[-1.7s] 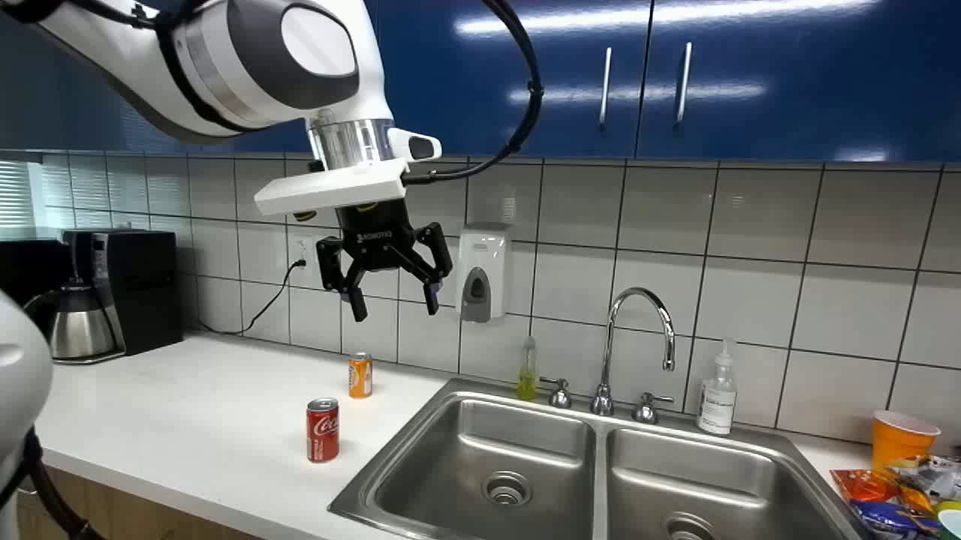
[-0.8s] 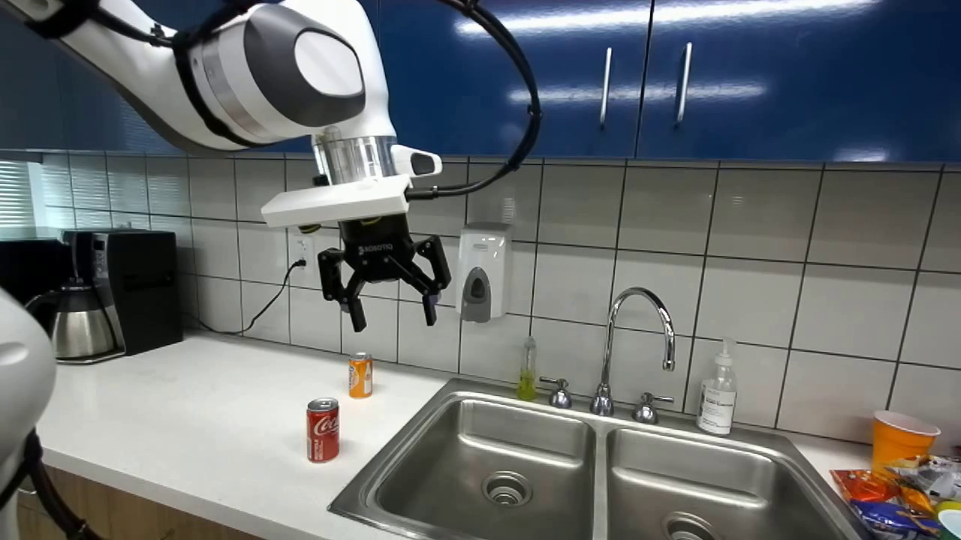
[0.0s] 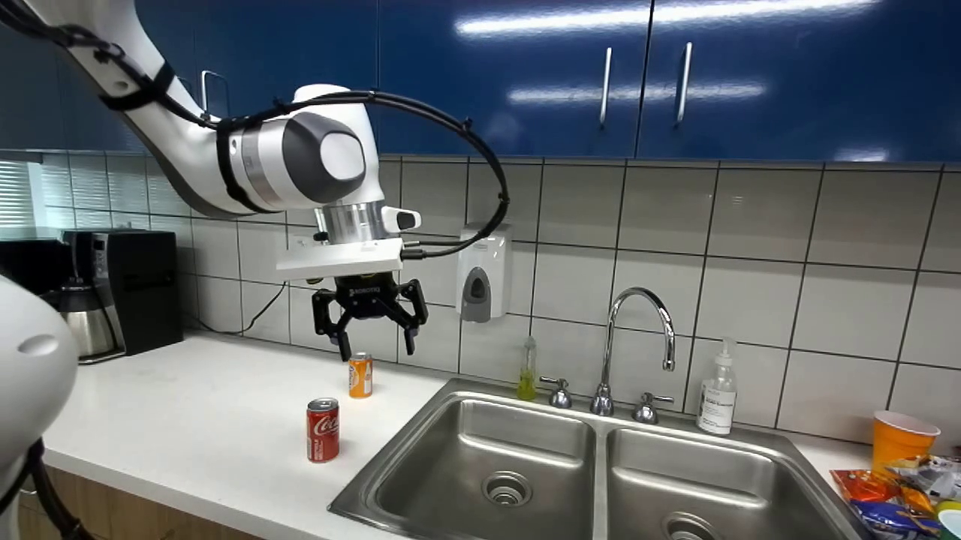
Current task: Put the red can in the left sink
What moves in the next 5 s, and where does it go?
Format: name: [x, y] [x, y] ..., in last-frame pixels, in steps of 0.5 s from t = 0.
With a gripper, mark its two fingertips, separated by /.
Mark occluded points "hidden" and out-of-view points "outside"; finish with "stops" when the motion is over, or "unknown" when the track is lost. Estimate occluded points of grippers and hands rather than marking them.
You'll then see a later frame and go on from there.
gripper: [410, 351]/[351, 359] [396, 363]/[339, 371] [383, 367]/[329, 375] [367, 374]/[315, 380] [358, 376]/[308, 382] [354, 384]/[304, 389] [349, 388]/[299, 394] [345, 397]/[295, 402] [343, 406]/[293, 412] [344, 411]/[294, 418] [345, 415]/[295, 421]

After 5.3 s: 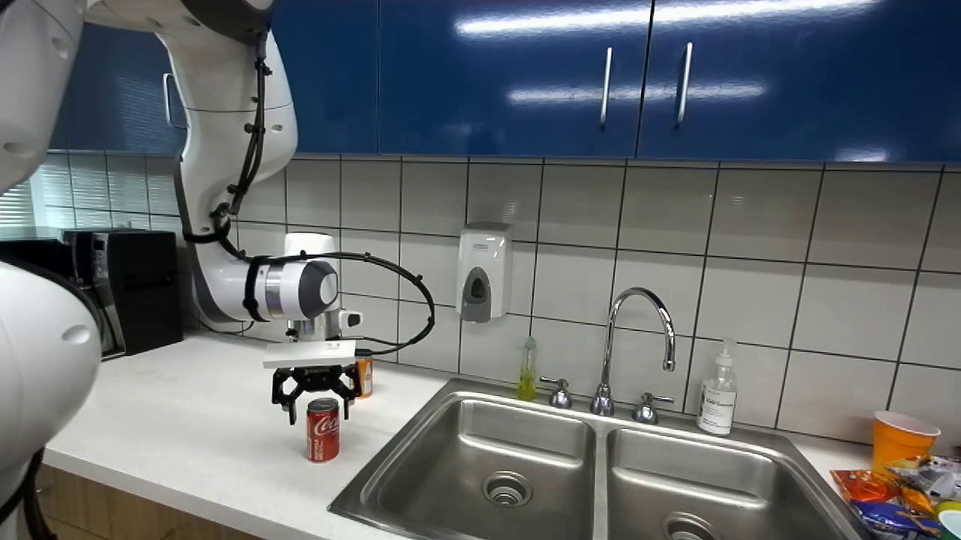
red Coca-Cola can: [323, 430] [323, 430] [324, 429] [324, 429] [332, 426] [338, 413] [342, 397] [338, 382] [334, 375] stops
gripper: [345, 416]/[295, 423] [347, 418]/[298, 424] [342, 424]/[309, 428] [342, 424]/[310, 428] [349, 422]/[318, 427] [355, 411]/[324, 415] [358, 393]/[327, 397] [354, 378]/[323, 382] [352, 370]/[319, 373] stops

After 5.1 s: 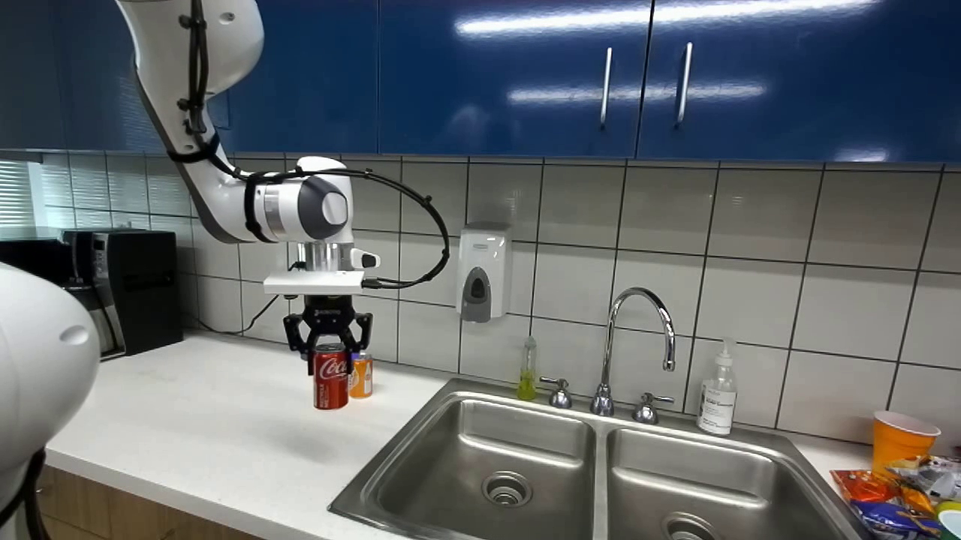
red Coca-Cola can: [330, 376] [347, 390] [365, 404] [389, 422] [417, 445] [436, 454] [455, 462] [473, 470] [471, 480] [469, 491] [467, 502]
gripper: [349, 372]/[315, 374] [362, 382]/[327, 383] [384, 399]/[349, 400] [409, 416]/[372, 417] [436, 439]/[399, 440] [460, 456]/[425, 458] [481, 462]/[448, 464] [490, 465]/[459, 468] [487, 475]/[458, 477] [481, 493]/[452, 493] [483, 503]/[454, 501]

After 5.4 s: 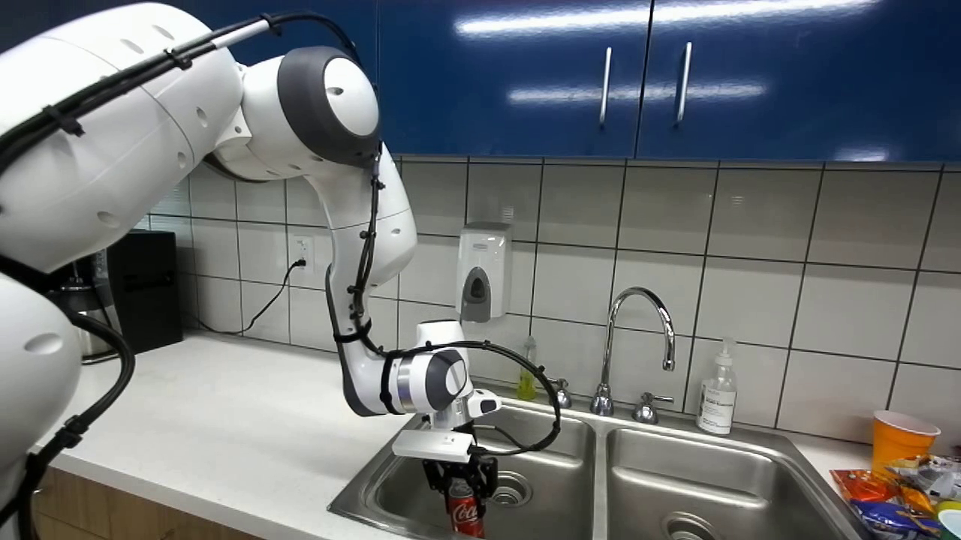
gripper: [481, 514]/[452, 512] [482, 518]/[452, 514] [489, 520]/[446, 515] [491, 503]/[448, 498] [492, 475]/[448, 471] [490, 444]/[445, 443] [474, 413]/[429, 413] [442, 384]/[397, 387] [409, 365]/[364, 368] [393, 359]/[345, 362] [387, 359]/[339, 362]

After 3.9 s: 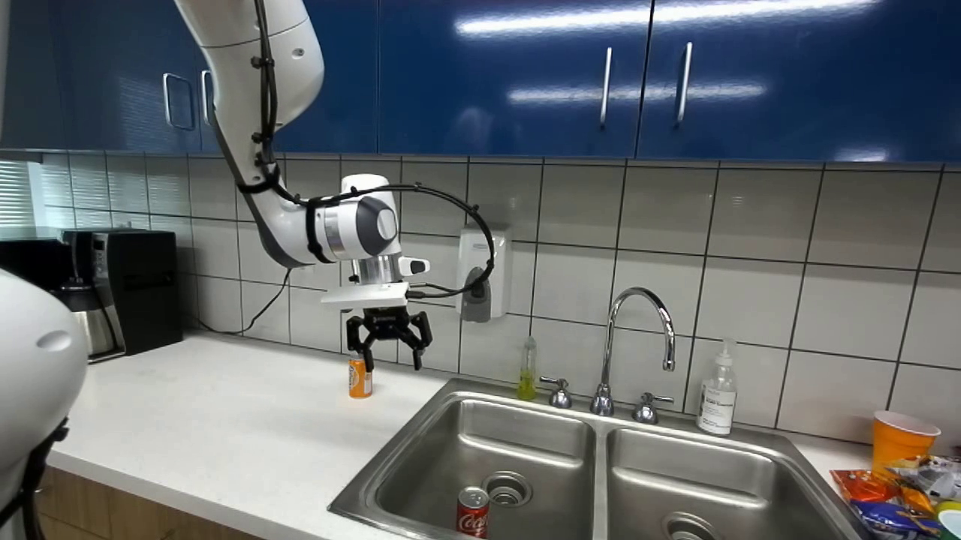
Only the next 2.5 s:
gripper: [417, 368]/[372, 371] [396, 360]/[349, 363] [387, 357]/[339, 361] stops

